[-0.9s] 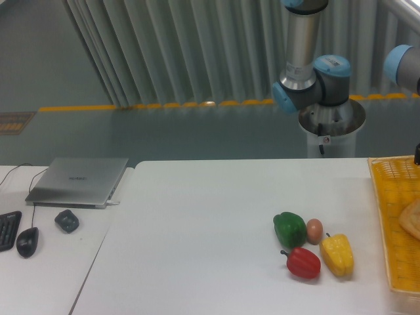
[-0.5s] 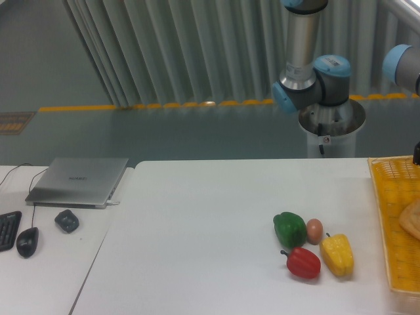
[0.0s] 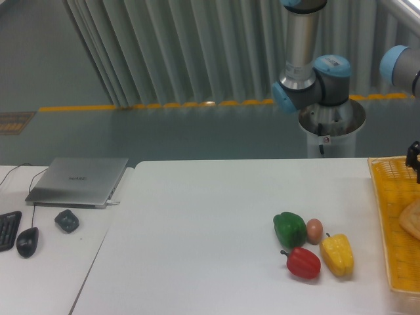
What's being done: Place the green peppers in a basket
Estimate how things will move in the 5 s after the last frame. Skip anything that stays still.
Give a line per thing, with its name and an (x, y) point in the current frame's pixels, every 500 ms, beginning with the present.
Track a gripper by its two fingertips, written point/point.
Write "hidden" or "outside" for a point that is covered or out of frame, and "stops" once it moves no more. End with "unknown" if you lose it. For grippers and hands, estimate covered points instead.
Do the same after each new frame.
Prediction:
gripper: outside outside/(401, 187) outside/(385, 189) (372, 204)/(332, 194) (329, 195)/(291, 197) (321, 196)/(289, 206) (308, 203)/(275, 211) (305, 209)/(272, 217) (305, 215)/(273, 223) (306, 219)/(274, 227) (310, 220)/(279, 228)

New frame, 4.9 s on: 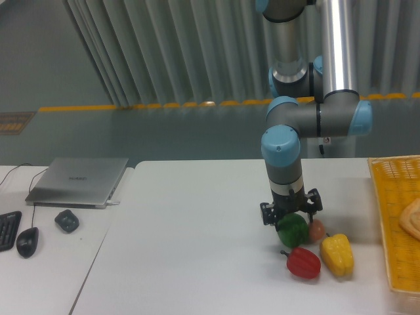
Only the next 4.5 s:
green bell pepper: (292, 230) (291, 230) (290, 228) (291, 217) (308, 199) (356, 188) (407, 179) (419, 173) (419, 173) (419, 182)
brown egg: (316, 231) (322, 228) (326, 226) (326, 227) (325, 227) (324, 231) (323, 235) stops
gripper: (310, 219)/(278, 228) (303, 221)/(277, 228) (299, 223)/(279, 228) (298, 213)/(278, 217) (314, 194)/(293, 194) (369, 186)/(346, 182) outside/(410, 167) outside outside outside

